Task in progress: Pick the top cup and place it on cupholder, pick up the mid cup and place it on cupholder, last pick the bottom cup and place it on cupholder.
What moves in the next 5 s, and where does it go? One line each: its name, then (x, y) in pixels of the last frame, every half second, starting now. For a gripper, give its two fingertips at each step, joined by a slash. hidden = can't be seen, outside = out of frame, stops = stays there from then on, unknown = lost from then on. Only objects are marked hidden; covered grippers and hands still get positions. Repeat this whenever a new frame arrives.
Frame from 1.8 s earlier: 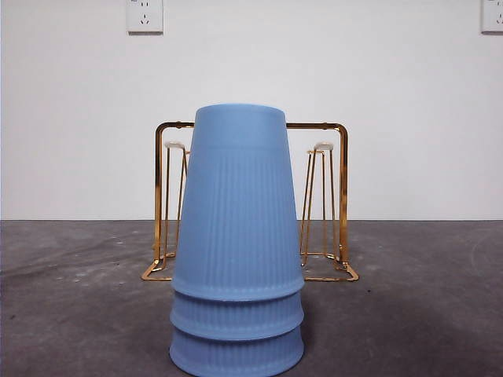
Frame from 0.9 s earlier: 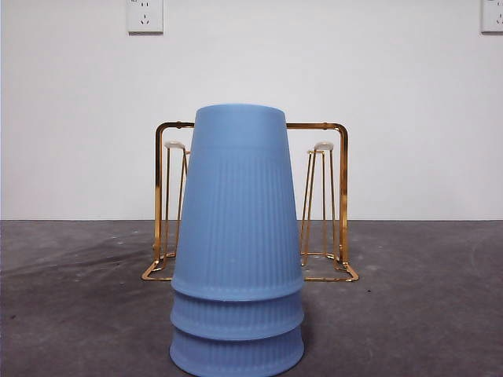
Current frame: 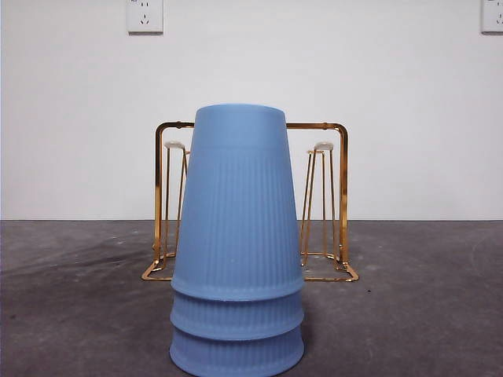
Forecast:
blue ribbed cup: (239, 206) (239, 206) (239, 206) (239, 206) (239, 206) (239, 206) (240, 205) (240, 184) (228, 108) (215, 81) (216, 37)
blue ribbed cup: (238, 242) (238, 242) (238, 242) (238, 242) (238, 242) (238, 242) (239, 242) (239, 242) (233, 237) (224, 234) (235, 245)
blue ribbed cup: (237, 280) (237, 280) (237, 280) (237, 280) (237, 280) (237, 280) (238, 279) (238, 279) (235, 275) (229, 273) (236, 282)
right gripper: outside outside (263, 0)/(330, 46) (215, 53)/(297, 94) (193, 97)/(284, 133) (194, 118)/(277, 141) (199, 124)/(273, 139) (205, 105)/(272, 119) (193, 32)/(267, 52) (184, 8)/(258, 31) outside

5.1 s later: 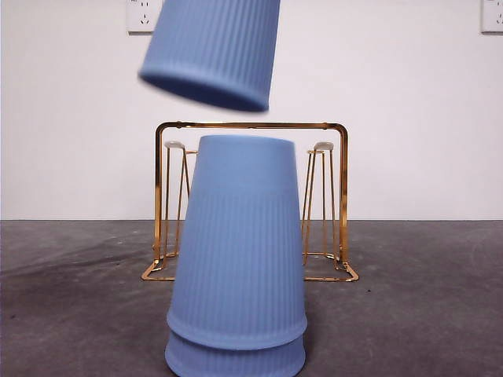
blue ribbed cup: (219, 24) (284, 7) (356, 62) (334, 97) (323, 160) (322, 185) (323, 191) (322, 191) stops
right gripper: outside outside (343, 26)/(395, 24) (311, 49)/(363, 50) (296, 117)/(344, 115) (291, 141)/(348, 141) outside outside outside outside outside
left gripper: outside outside outside outside outside outside (69, 4)/(102, 0) (126, 35)/(181, 0) (188, 116)/(263, 87) (217, 173)/(294, 167) (213, 169)/(263, 171)

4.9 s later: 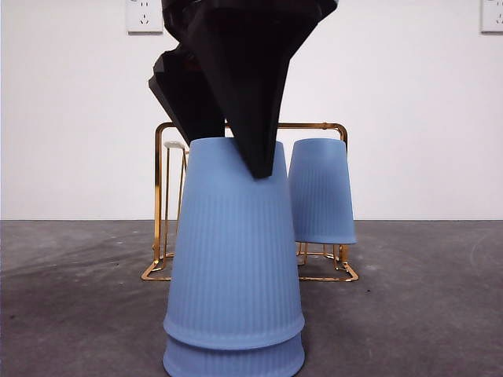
blue ribbed cup: (236, 249) (237, 218) (237, 188) (227, 188) (229, 188) (206, 96) (172, 6) (148, 34) (162, 70) (172, 122) (175, 157)
blue ribbed cup: (235, 285) (236, 257) (236, 231) (225, 233) (225, 267) (223, 283) stops
left gripper: (213, 175)/(263, 177) (213, 146)/(263, 147) (213, 118)/(262, 118) (209, 118)/(257, 118) (211, 119)/(256, 119) outside outside outside (129, 27)/(179, 28) (146, 84)/(192, 86) (153, 121)/(197, 124)

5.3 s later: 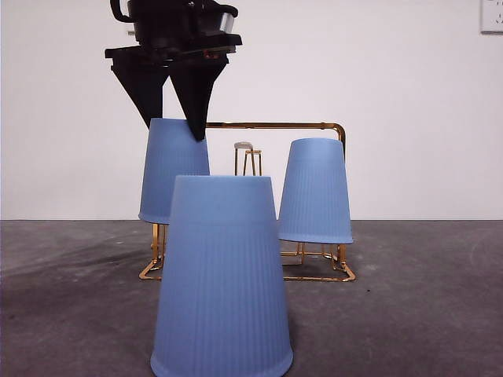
blue ribbed cup: (177, 174) (170, 188) (171, 189) stops
blue ribbed cup: (223, 283) (223, 283) (223, 283) (223, 283) (223, 283) (223, 283) (223, 283) (236, 160) (244, 60) (243, 101) (246, 151)
right gripper: outside outside outside outside (208, 0)/(288, 66) (161, 121)/(267, 162) (160, 208)/(271, 215) (195, 106)/(270, 113) (215, 14)/(279, 18) (217, 67)/(273, 68) (218, 121)/(272, 115)
left gripper: (156, 137)/(200, 141) (146, 135)/(199, 138) (127, 79)/(188, 66) outside outside outside outside outside outside outside outside

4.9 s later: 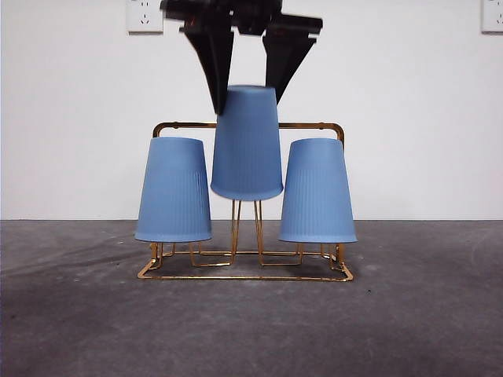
blue ribbed cup: (247, 145) (240, 192) stops
right gripper: (219, 115)/(273, 109) (211, 161)/(268, 157) (212, 85)/(286, 93) outside outside outside outside outside outside outside outside

